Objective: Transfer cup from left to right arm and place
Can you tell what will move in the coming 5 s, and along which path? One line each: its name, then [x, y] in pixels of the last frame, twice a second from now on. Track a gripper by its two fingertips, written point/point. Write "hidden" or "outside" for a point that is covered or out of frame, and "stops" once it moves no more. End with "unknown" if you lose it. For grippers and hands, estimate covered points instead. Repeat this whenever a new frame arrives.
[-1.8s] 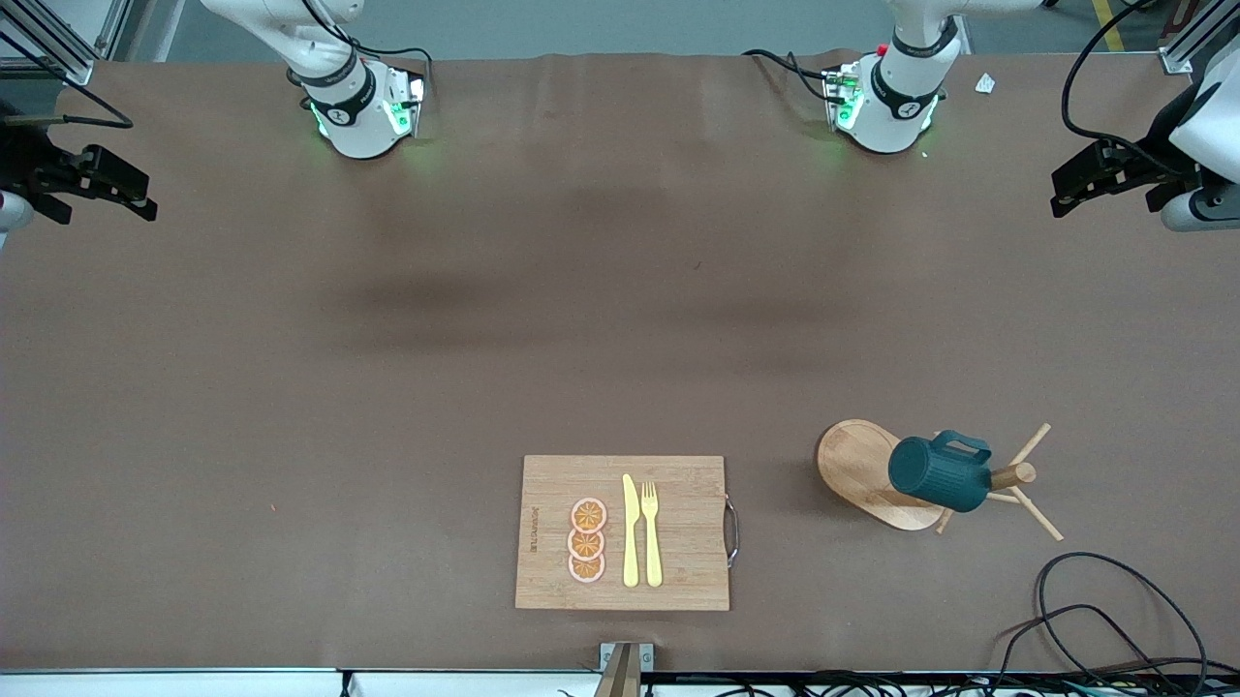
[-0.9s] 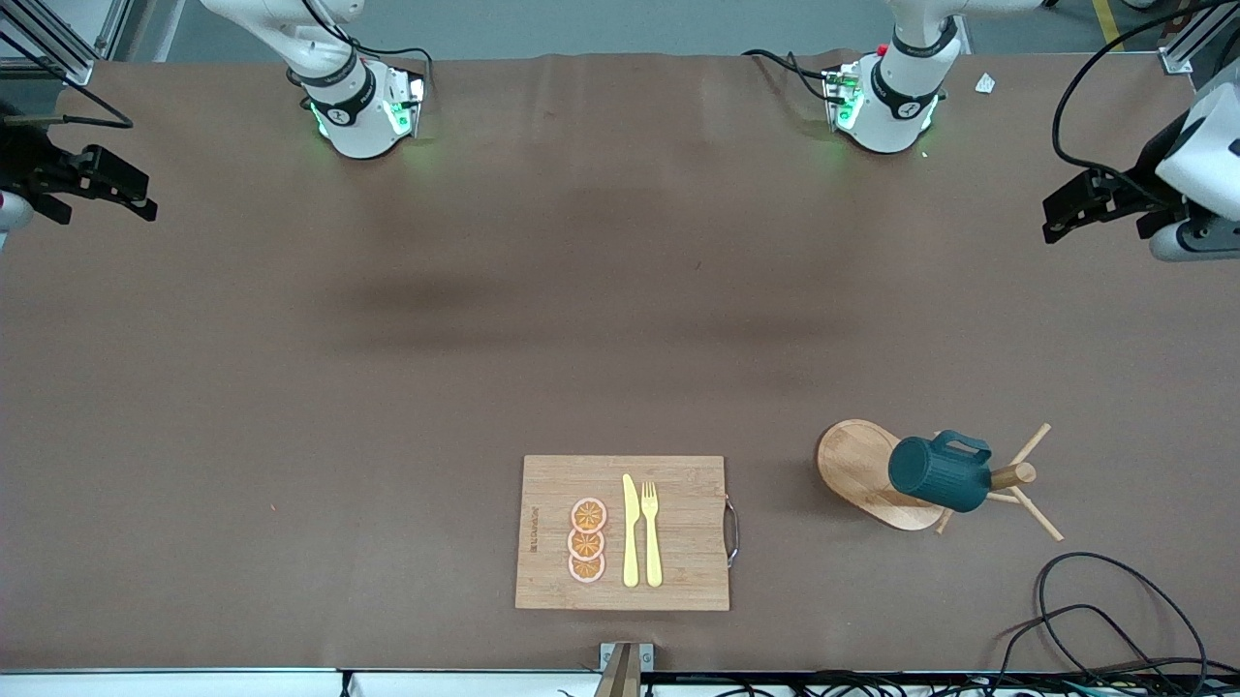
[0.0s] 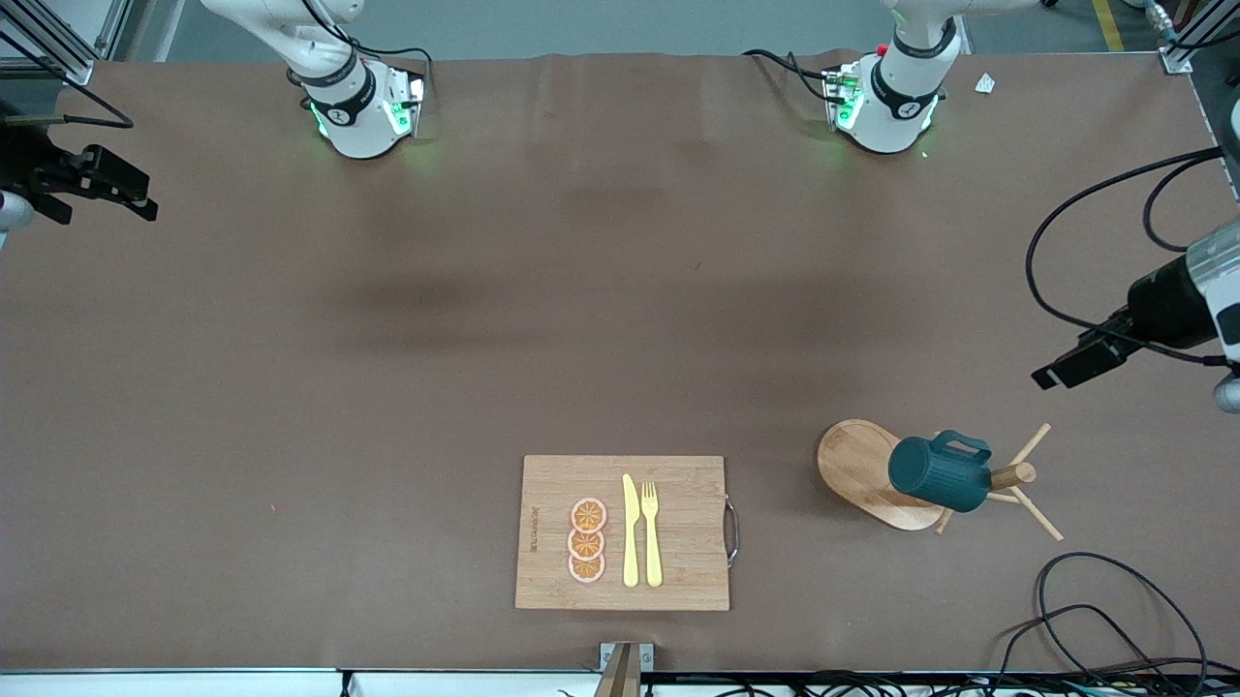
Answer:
dark teal cup: [940, 470] [940, 470] [940, 470] [940, 470] [940, 470] [937, 470] [888, 460] [839, 450] [771, 436] [661, 412] [586, 382]
robot's left gripper: [1041, 379]/[1085, 343] [994, 426]/[1008, 379] [969, 455]/[961, 404] [964, 473]/[952, 421] [949, 486]/[936, 433] [948, 495]/[932, 441] [940, 496]/[926, 449] [900, 490]/[883, 439] [738, 454]/[751, 410] [612, 419]/[656, 399] [551, 372]/[598, 366]

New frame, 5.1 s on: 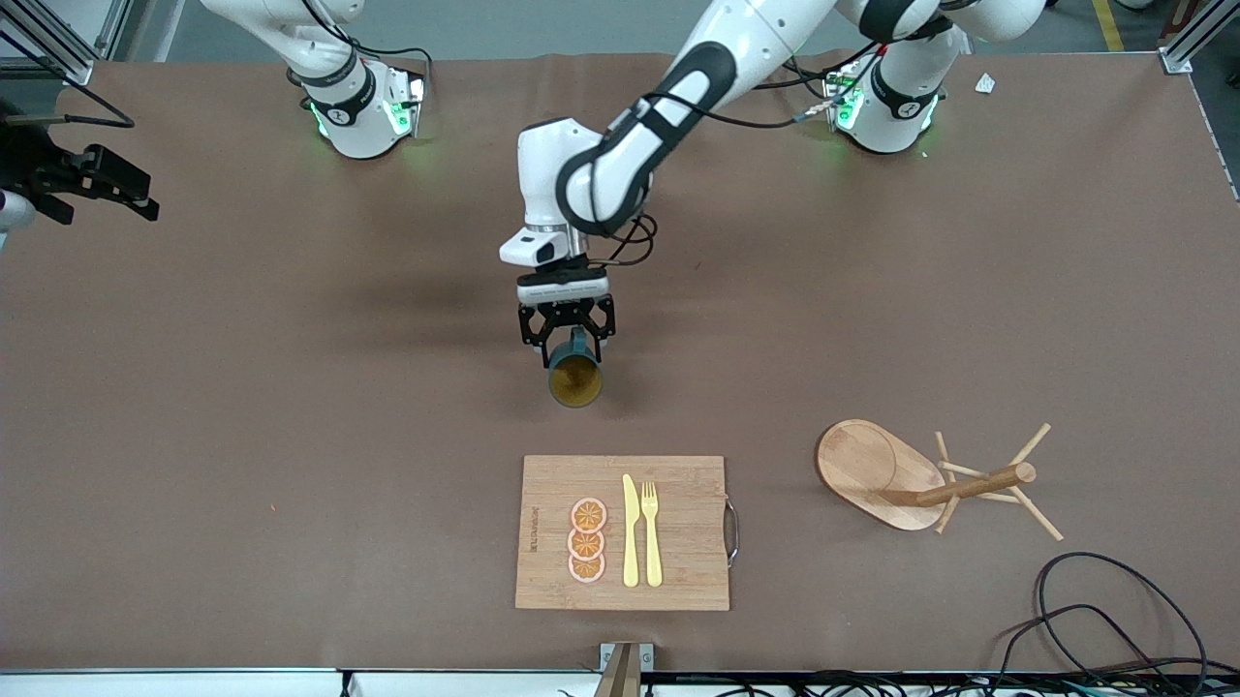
robot's left gripper: [548, 365]/[595, 360] [549, 362]/[592, 359] [543, 359]/[592, 359] [535, 290]/[582, 278] [532, 228]/[583, 204] [659, 286]/[714, 246] [873, 310]/[940, 271] [1039, 261]/[1122, 244] [1070, 251]/[1159, 254] [1051, 264]/[1137, 269] [1047, 267]/[1133, 272]
robot's right gripper: [74, 217]/[153, 213] [79, 216]/[158, 212] [101, 218]/[178, 212] [126, 218]/[200, 211] [159, 208]/[228, 210] [248, 208]/[313, 216] [384, 263]/[446, 265] [456, 304]/[514, 306] [493, 328]/[547, 332] [506, 350]/[557, 360] [510, 357]/[559, 366]

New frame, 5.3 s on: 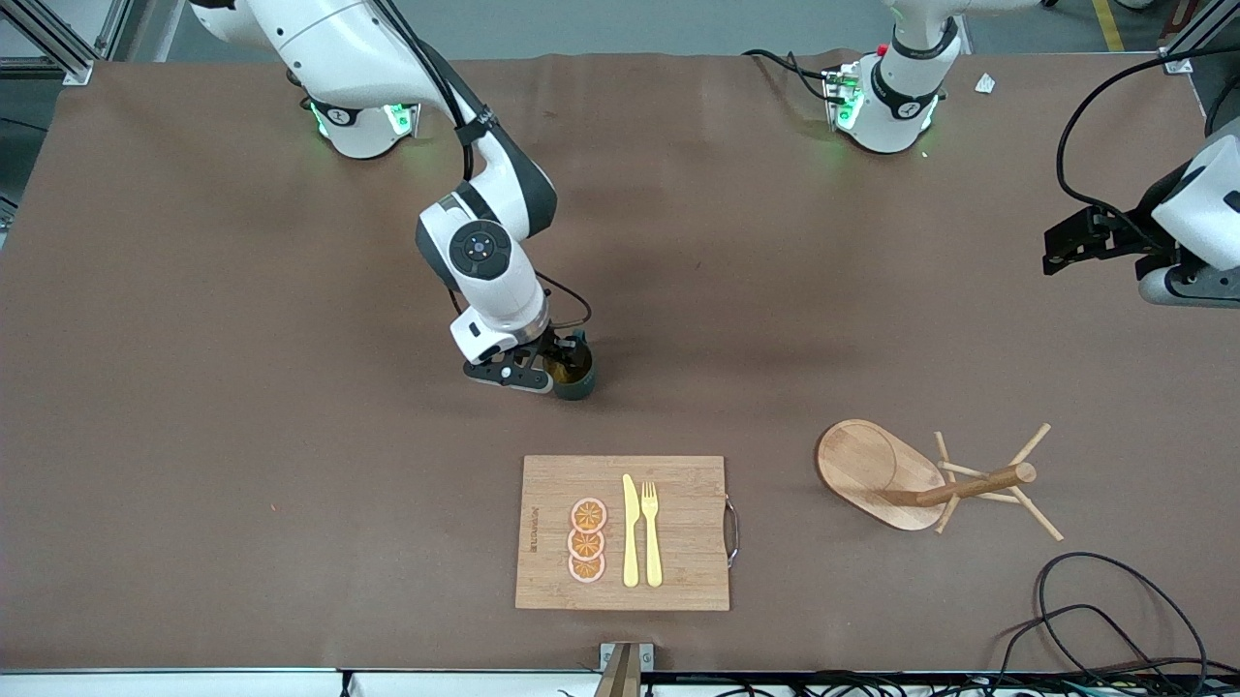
dark teal cup: [570, 366] [570, 366] [574, 366] [559, 360] [503, 349] [422, 344] [343, 338] [308, 338] [283, 341] stops
robot's right gripper: [521, 359]/[568, 367] [534, 364]/[569, 369] [549, 368]/[554, 369] [543, 362]/[545, 362] [481, 364]/[483, 362] [396, 363]/[399, 361] [323, 353]/[325, 351] [283, 360]/[284, 357] [271, 359]/[271, 357] [270, 362]/[271, 360] [270, 375]/[275, 355]

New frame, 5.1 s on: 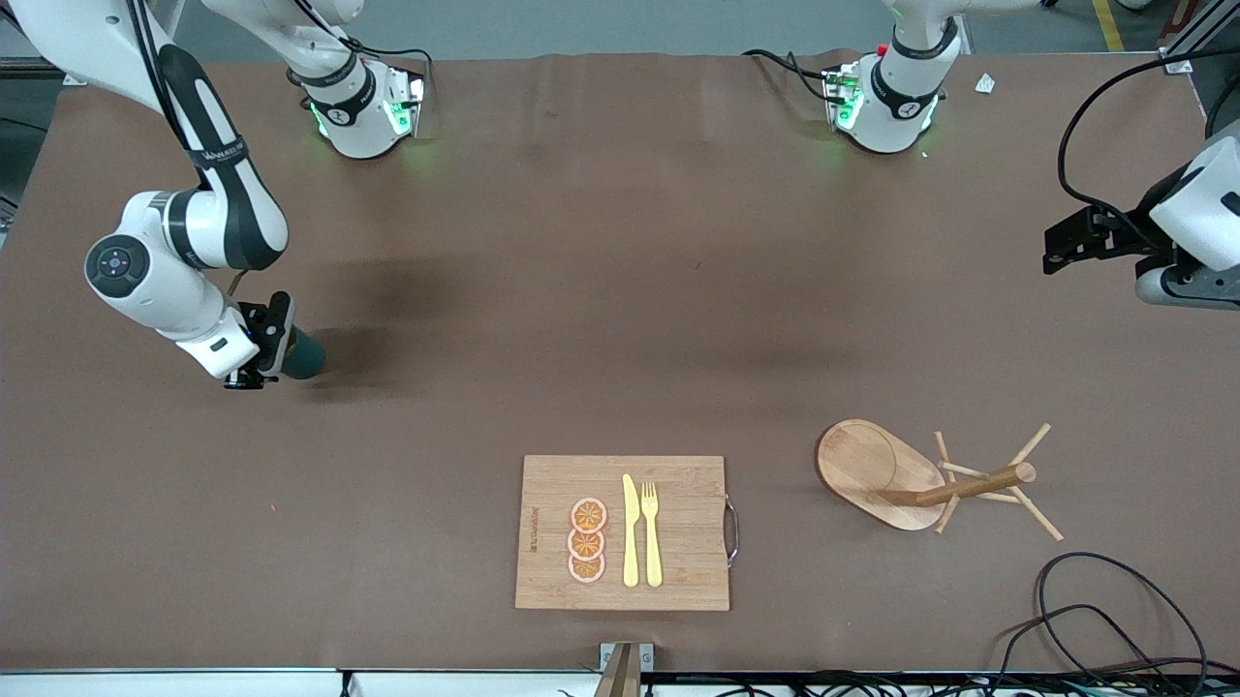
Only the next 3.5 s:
robot's left gripper: [1050, 267]/[1135, 274] [1050, 267]/[1135, 274] [1048, 267]/[1133, 274] [1047, 267]/[1133, 274] [1048, 267]/[1133, 274] [1057, 265]/[1144, 271] [1073, 256]/[1159, 260] [1062, 220]/[1146, 225]
robot's right gripper: [269, 378]/[275, 352] [249, 386]/[264, 337] [178, 379]/[212, 327] [130, 336]/[190, 299] [94, 243]/[165, 219] [113, 218]/[186, 208] [113, 204]/[185, 201] [42, 201]/[123, 205]

